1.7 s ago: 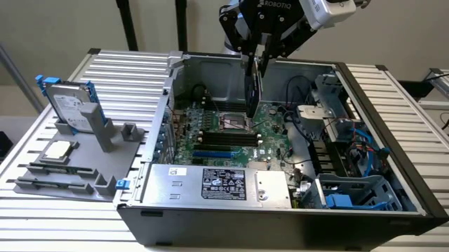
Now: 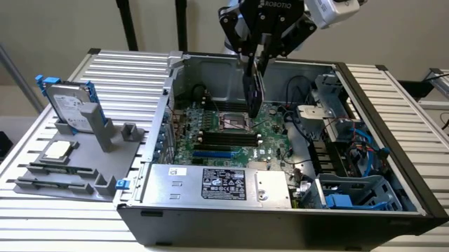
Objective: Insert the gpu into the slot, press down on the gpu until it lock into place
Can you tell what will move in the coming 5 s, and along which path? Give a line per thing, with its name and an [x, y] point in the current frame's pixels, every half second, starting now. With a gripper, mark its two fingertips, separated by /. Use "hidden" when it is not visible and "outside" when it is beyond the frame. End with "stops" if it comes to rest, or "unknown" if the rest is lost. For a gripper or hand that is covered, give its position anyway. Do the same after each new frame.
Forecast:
gripper: [257, 72]/[248, 72] [257, 72]/[247, 72] [256, 73]/[246, 73] [255, 73]/[246, 74] [254, 73]/[246, 75] [254, 74]/[245, 76] [253, 74]/[245, 77] [252, 75]/[245, 78] [252, 75]/[246, 79] stops

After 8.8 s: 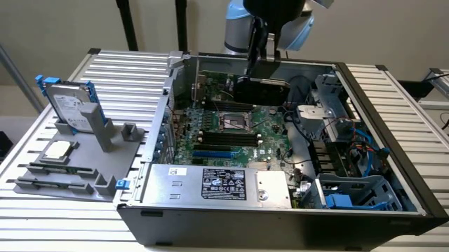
graphics card: [241, 88] [240, 89] [239, 90] [238, 91] [238, 91] [235, 93] [230, 97] [229, 101] [227, 105] [227, 109] [226, 112]
gripper: [251, 80]/[251, 86] [247, 81]/[248, 88] [246, 82]/[247, 89] [246, 82]/[247, 89] [246, 82]/[247, 89] [244, 84]/[245, 90] [238, 88]/[238, 94] [236, 92]/[236, 98] [235, 96]/[235, 102] [234, 100]/[235, 106] [234, 104]/[234, 110]

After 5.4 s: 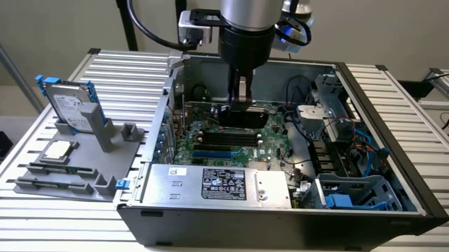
graphics card: [226, 115] [226, 118] [225, 120] [225, 121] [225, 121] [224, 123] [223, 125] [222, 127] [221, 128] [220, 130] [219, 132]
gripper: [233, 107]/[234, 114] [233, 111]/[233, 117] [233, 114]/[233, 120] [233, 114]/[233, 121] [233, 115]/[233, 121] [232, 116]/[233, 123] [231, 118]/[231, 124] [230, 119]/[231, 126] [229, 121]/[230, 128] [228, 123]/[228, 129] [227, 124]/[227, 131]

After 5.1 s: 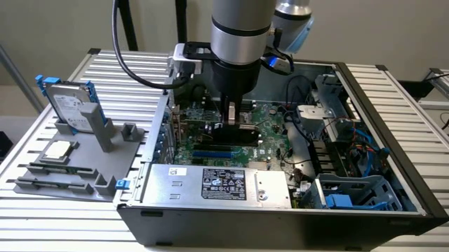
graphics card: [219, 132] [218, 132] [217, 133] [216, 134] [214, 135] [213, 136] [213, 137] stops
gripper: [227, 124]/[227, 131] [226, 125]/[226, 131] [225, 126]/[225, 132] [224, 127]/[224, 133] [223, 128]/[223, 134] [222, 129]/[222, 135] [222, 130]/[222, 136] stops

